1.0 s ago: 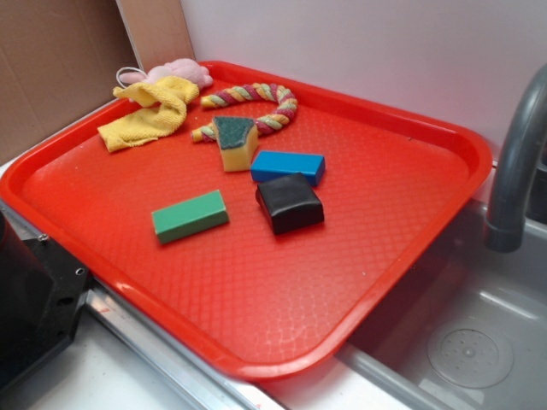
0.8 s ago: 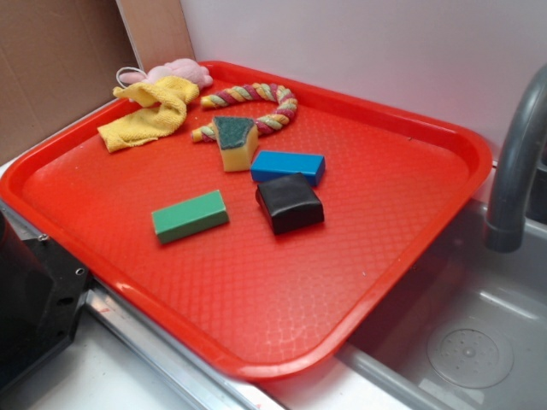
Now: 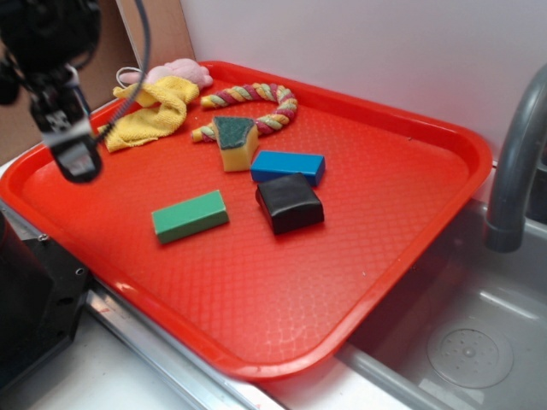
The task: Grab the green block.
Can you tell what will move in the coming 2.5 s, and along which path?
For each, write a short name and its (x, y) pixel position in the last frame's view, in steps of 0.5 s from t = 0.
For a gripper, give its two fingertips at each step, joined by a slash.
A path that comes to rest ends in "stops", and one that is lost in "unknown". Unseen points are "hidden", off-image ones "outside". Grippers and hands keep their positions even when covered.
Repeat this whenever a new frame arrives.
green block: (191, 217) (191, 217) (191, 217) (160, 152) (129, 87) (98, 22)
black robot gripper: (85, 177)/(67, 107) (145, 232)/(129, 160) (180, 266)/(167, 192) (164, 186)/(145, 132) (148, 106)/(122, 72) (131, 26)/(100, 12)

